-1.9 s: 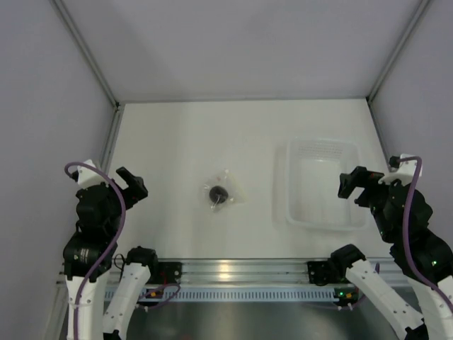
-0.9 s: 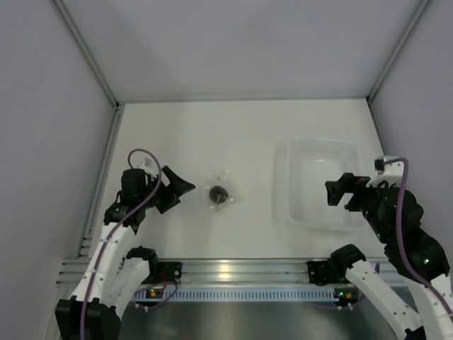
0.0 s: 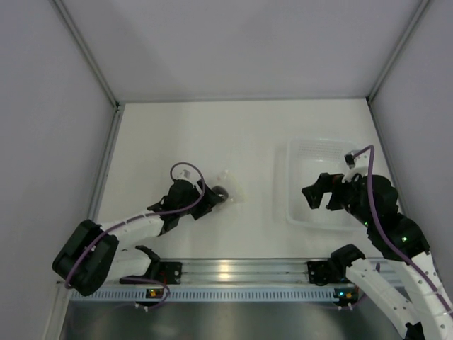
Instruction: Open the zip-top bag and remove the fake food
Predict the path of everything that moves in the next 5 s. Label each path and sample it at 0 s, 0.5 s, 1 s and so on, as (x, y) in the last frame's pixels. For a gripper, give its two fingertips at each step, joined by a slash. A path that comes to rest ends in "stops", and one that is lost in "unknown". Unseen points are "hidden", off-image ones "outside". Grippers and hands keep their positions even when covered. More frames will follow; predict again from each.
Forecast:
clear zip-top bag: (223, 190) (224, 187) (226, 190) (229, 193) (225, 195) (226, 200) (227, 197) (229, 189) (234, 181) (238, 190) (241, 205)
dark round fake fruit: (219, 194) (220, 190) (224, 189) (227, 190) (225, 193) (224, 198) (223, 196) (225, 189) (232, 182) (235, 192) (238, 208)
robot's left gripper: (211, 208)/(223, 199) (222, 200)/(222, 200) (228, 192)/(228, 192) (229, 193)/(229, 193) (224, 199)/(224, 199) (225, 204)/(225, 204) (225, 207)/(225, 207) (226, 204)/(227, 214) (216, 193)/(225, 206) (197, 172)/(214, 179) (211, 176)/(224, 192)
robot's right gripper: (303, 189)/(329, 185) (302, 190)/(326, 186) (286, 191)/(306, 188) (267, 190)/(278, 197) (246, 188)/(250, 200) (236, 188)/(238, 195) (237, 189)/(237, 190) (239, 176)/(239, 176) (241, 169)/(242, 169) (242, 181)/(243, 180) (242, 194)/(243, 193)

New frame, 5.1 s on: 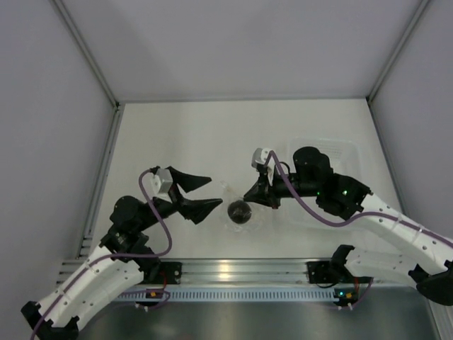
clear zip-top bag: (241, 209) (249, 220) (255, 232) (255, 235) (255, 235) (253, 232) (255, 222) (256, 221) (255, 221) stops
dark round fake fruit: (239, 212) (247, 224) (252, 236) (253, 238) (252, 237) (250, 235) (252, 227) (253, 225) (253, 225) (252, 223) (251, 221)
robot's left gripper: (211, 178)/(222, 198) (220, 184)/(225, 203) (228, 198)/(228, 208) (231, 203)/(229, 217) (235, 207)/(232, 218) (236, 215)/(236, 215) (241, 207)/(241, 207) (242, 206)/(242, 206) (242, 207)/(242, 207) (241, 205)/(241, 205) (240, 203)/(240, 203)
robot's right gripper: (244, 198)/(244, 197) (252, 208)/(252, 207) (259, 219)/(259, 219) (260, 221)/(259, 220) (259, 220)/(259, 219) (258, 219)/(258, 218) (257, 214)/(257, 197) (242, 209)/(243, 192) (235, 208)/(236, 201) (235, 205)/(236, 200) (235, 203)/(235, 199)

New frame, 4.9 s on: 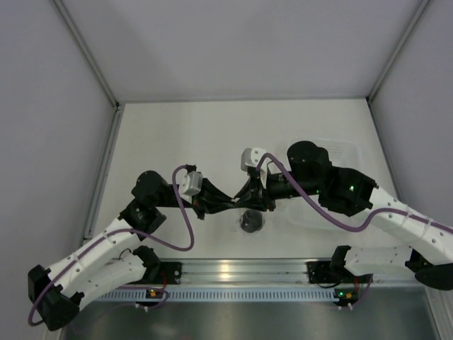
clear zip-top bag: (253, 217) (252, 219) (252, 219) (249, 216) (243, 208) (241, 200) (240, 196) (238, 194) (238, 196) (239, 209) (239, 214)
dark round fake fruit: (251, 221) (249, 222) (249, 222) (246, 219) (239, 211) (236, 204) (234, 200) (232, 199) (232, 200) (233, 211) (234, 216)
robot's left gripper: (240, 203)/(240, 203) (239, 205)/(239, 205) (240, 205)/(240, 205) (239, 202)/(239, 202) (232, 189)/(232, 189) (225, 178)/(225, 178) (222, 175)/(222, 175) (218, 169)/(218, 169) (227, 186)/(227, 186) (229, 196)/(229, 196) (229, 200)/(229, 200)
robot's right gripper: (235, 204)/(235, 199) (235, 205)/(235, 200) (235, 204)/(235, 201) (239, 201)/(239, 198) (248, 195)/(249, 192) (264, 194)/(265, 191) (268, 195)/(269, 192) (270, 199)/(270, 199) (255, 190)/(259, 183) (249, 194)/(253, 186) (248, 201)/(251, 194)

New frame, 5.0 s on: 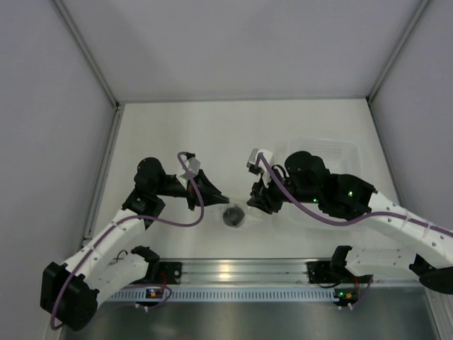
clear zip-top bag: (239, 215) (240, 215) (240, 215) (239, 215) (239, 215) (237, 217) (239, 187) (243, 181) (235, 179) (234, 179) (231, 180)
dark round fake fruit: (234, 216) (234, 217) (234, 217) (232, 217) (232, 216) (229, 223) (234, 188) hidden (233, 178) (232, 179) (228, 182)
robot's left gripper: (229, 200)/(229, 200) (229, 201)/(229, 201) (230, 201)/(230, 201) (229, 201)/(229, 201) (229, 201)/(229, 201) (227, 168)/(233, 190) (205, 154)/(222, 157) (206, 162)/(220, 156) (218, 170)/(227, 165) (223, 177)/(227, 175) (222, 179)/(222, 179)
robot's right gripper: (248, 202)/(251, 194) (251, 201)/(254, 194) (252, 200)/(255, 192) (248, 204)/(251, 197) (247, 207)/(248, 206) (246, 200)/(246, 199) (241, 179)/(242, 179) (240, 172)/(241, 172) (231, 171)/(231, 171) (228, 170)/(229, 170) (239, 166)/(239, 165)

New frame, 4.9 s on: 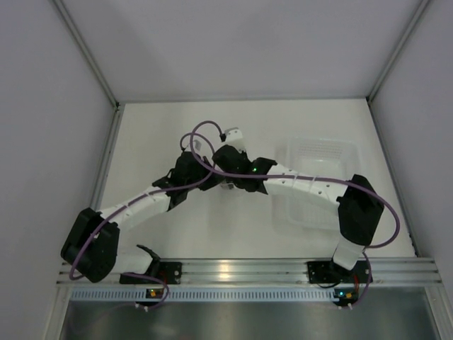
robot's left gripper: (223, 178)/(223, 178) (221, 186)/(221, 186) (211, 187)/(217, 185) (205, 184)/(209, 183) (214, 179)/(219, 176) (218, 179)/(224, 176) (221, 181)/(221, 181) (216, 190)/(216, 190) (209, 192)/(213, 190) (207, 185)/(210, 184) (221, 176)/(222, 175)
robot's right gripper: (236, 167)/(236, 167) (242, 171)/(243, 171) (244, 172)/(244, 172) (245, 172)/(246, 172) (238, 176)/(239, 176) (235, 178)/(235, 178) (237, 175)/(237, 175) (243, 174)/(244, 174) (233, 177)/(233, 177) (233, 179)/(234, 179) (232, 181)/(233, 181)

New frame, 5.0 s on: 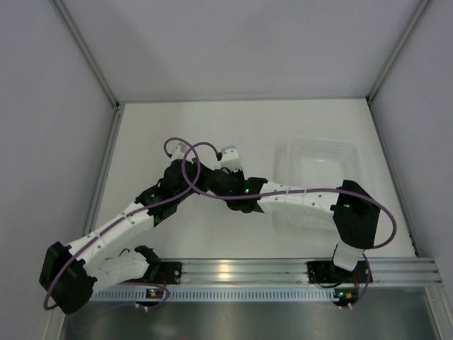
clear zip-top bag: hidden (228, 187) (233, 190) (237, 191) (238, 193) (242, 193) hidden hidden hidden (237, 198) (241, 198)
dark round fake fruit: hidden (229, 192) (234, 193) (236, 194) (236, 196) (242, 196) hidden hidden hidden hidden (241, 200)
robot's left gripper: (222, 176)/(222, 175) (224, 182)/(224, 182) (230, 181)/(232, 180) (233, 182)/(237, 180) (232, 186)/(236, 185) (229, 188)/(234, 187) (229, 184)/(234, 182) (235, 187)/(237, 186) (238, 191)/(238, 190) (243, 190)/(243, 190) (244, 188)/(245, 188)
robot's right gripper: (233, 181)/(233, 181) (235, 185)/(236, 185) (242, 182)/(242, 182) (250, 185)/(250, 185) (253, 185)/(254, 185) (258, 183)/(259, 183) (247, 179)/(248, 179) (246, 184)/(247, 184) (249, 195)/(249, 195) (257, 193)/(257, 193) (257, 191)/(258, 191)

